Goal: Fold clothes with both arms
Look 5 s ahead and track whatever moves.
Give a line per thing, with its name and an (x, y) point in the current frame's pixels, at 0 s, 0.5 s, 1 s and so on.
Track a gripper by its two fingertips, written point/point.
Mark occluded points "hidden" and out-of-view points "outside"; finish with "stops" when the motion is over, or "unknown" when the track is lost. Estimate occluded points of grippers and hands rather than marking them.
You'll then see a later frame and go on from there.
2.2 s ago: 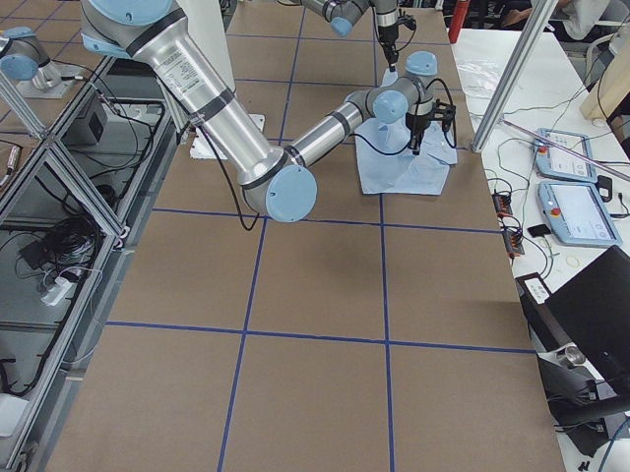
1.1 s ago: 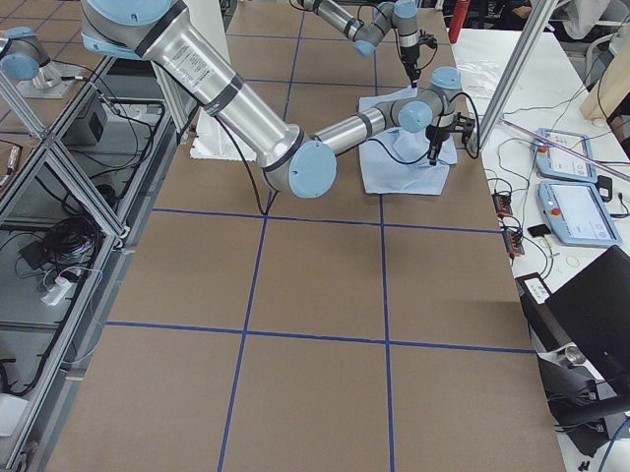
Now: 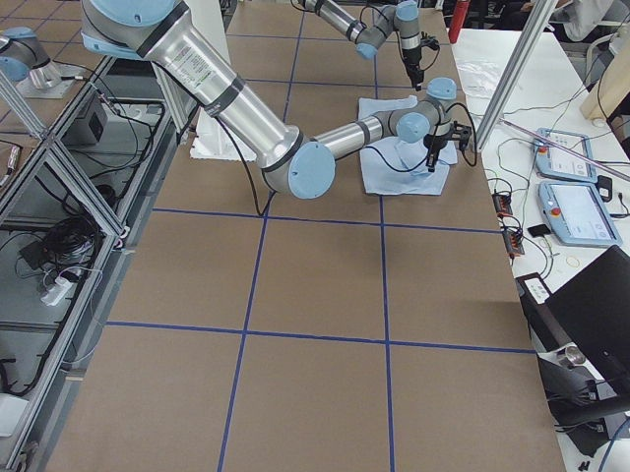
light blue shirt: (405, 148) (405, 148) (405, 148) (405, 148) (405, 148) (380, 159) (352, 170) (328, 180) (321, 181) (313, 182) (309, 183)
robot's left gripper: (415, 89)/(417, 91) (412, 81)/(420, 88) (410, 77)/(417, 84) (409, 77)/(417, 83) (408, 77)/(416, 84) (408, 77)/(416, 84) (407, 75)/(414, 80) (403, 73)/(410, 78) (395, 79)/(402, 84) (373, 99)/(380, 105) (350, 120)/(356, 128)
robot's right gripper: (431, 171)/(431, 171) (425, 168)/(422, 180) (392, 171)/(389, 190) (379, 180)/(376, 197) (377, 187)/(376, 196) (367, 190)/(367, 190) (319, 189)/(319, 189) (251, 161)/(251, 162) (255, 143)/(255, 155) (296, 130)/(294, 153) (312, 130)/(310, 153)

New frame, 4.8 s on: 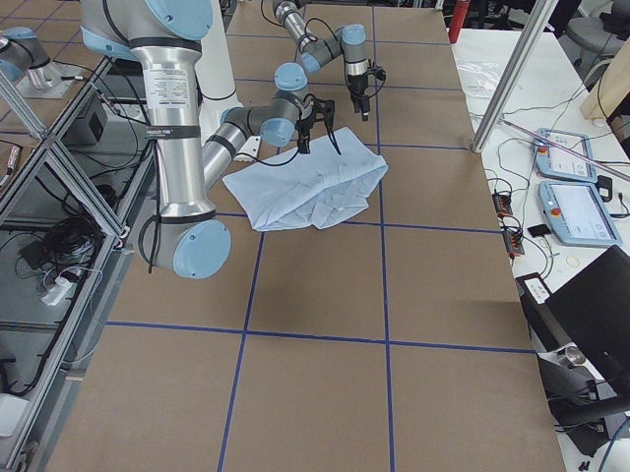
light blue shirt: (309, 183) (309, 183) (309, 183) (313, 180) (327, 170) (340, 161) (352, 153) (357, 152) (363, 151) stops
robot's left gripper: (359, 113)/(366, 120) (342, 125)/(348, 134) (338, 129)/(343, 137) (338, 131)/(342, 137) (342, 134)/(342, 134) (367, 121)/(367, 121) (400, 113)/(400, 114) (419, 118)/(419, 118) (420, 107)/(423, 113) (405, 87)/(409, 96) (388, 73)/(391, 81)
robot's right gripper: (309, 129)/(307, 152) (313, 130)/(311, 153) (313, 130)/(311, 153) (314, 130)/(311, 153) (315, 129)/(312, 152) (316, 129)/(314, 152) (318, 129)/(315, 153) (318, 131)/(315, 154) (323, 134)/(320, 157) (326, 130)/(325, 150) (321, 137)/(324, 153)

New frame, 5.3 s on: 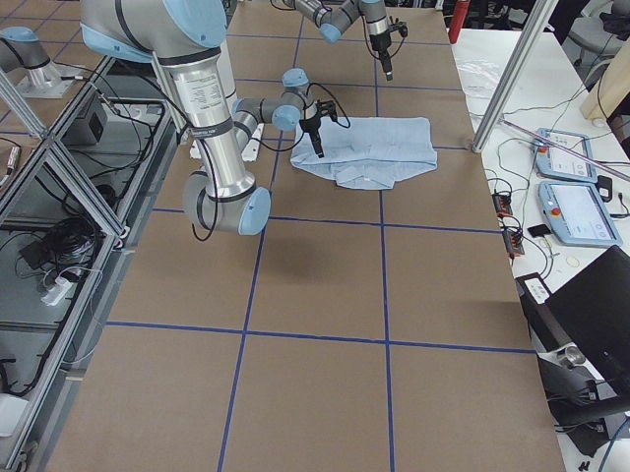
robot's right gripper: (317, 143)/(321, 158) (310, 149)/(315, 163) (309, 153)/(313, 167) (313, 157)/(318, 171) (320, 168)/(324, 182) (319, 185)/(324, 200) (335, 160)/(341, 175) (349, 150)/(355, 164) (356, 153)/(362, 165) (356, 158)/(363, 170) (360, 167)/(368, 179)

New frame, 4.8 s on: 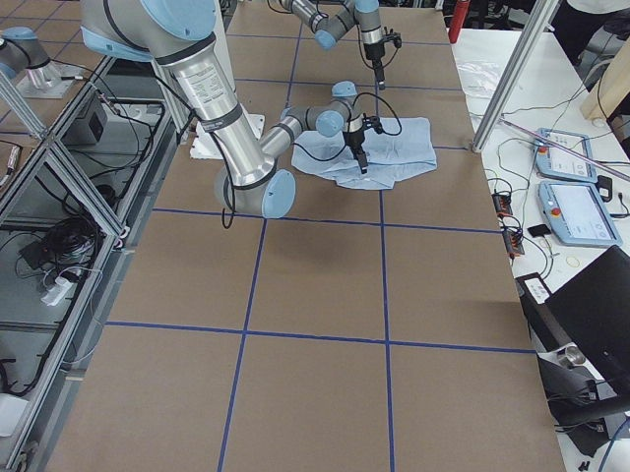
robot's left gripper: (379, 82)/(382, 90) (378, 84)/(380, 92) (377, 84)/(380, 92) (367, 87)/(369, 94) (332, 105)/(335, 112) (305, 112)/(308, 119) (300, 112)/(304, 120) (298, 115)/(301, 123) (298, 118)/(300, 124) stops
robot's right gripper: (357, 162)/(364, 174) (368, 176)/(377, 189) (372, 181)/(382, 195) (365, 159)/(374, 176) (340, 152)/(343, 171) (322, 147)/(321, 166) stops

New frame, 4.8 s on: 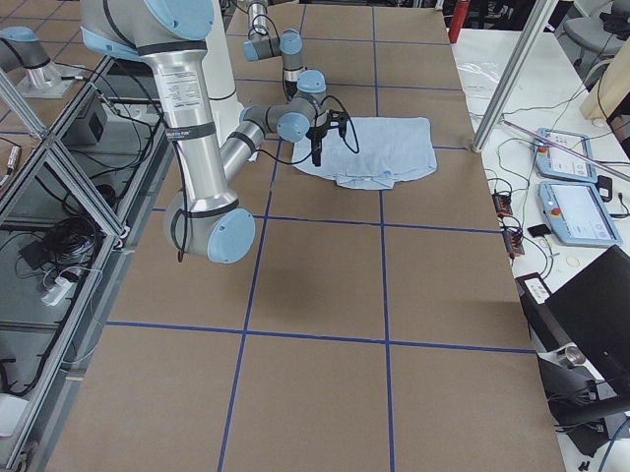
robot's right gripper: (318, 146)/(318, 166) (318, 146)/(318, 165) (310, 143)/(306, 162) (299, 145)/(289, 162) (301, 150)/(287, 164) (305, 151)/(290, 164) (302, 153)/(287, 165) stops

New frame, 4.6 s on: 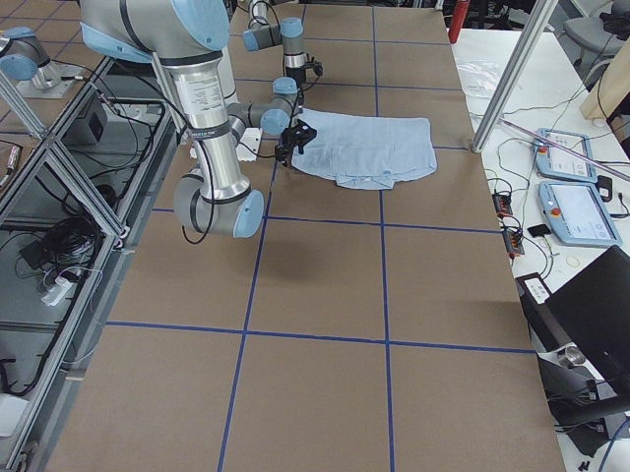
light blue shirt: (364, 148) (364, 148) (364, 148) (364, 148) (362, 146) (358, 144) (339, 143) (320, 142) (324, 142) (330, 143) (337, 144)
robot's left gripper: (300, 114)/(300, 114) (300, 114)/(300, 114) (300, 114)/(300, 114) (300, 114)/(300, 114) (301, 114)/(301, 114) (294, 106)/(294, 106) (270, 94)/(270, 94) (262, 84)/(262, 84) (303, 91)/(304, 91) (334, 105)/(334, 105) (348, 115)/(348, 115)
robot's right gripper: (300, 154)/(285, 166) (299, 156)/(285, 167) (297, 158)/(288, 165) (295, 161)/(291, 163) (295, 156)/(295, 156) (292, 140)/(292, 140) (269, 117)/(269, 117) (264, 114)/(264, 114) (297, 123)/(297, 123) (336, 134)/(336, 134) (356, 137)/(356, 137)

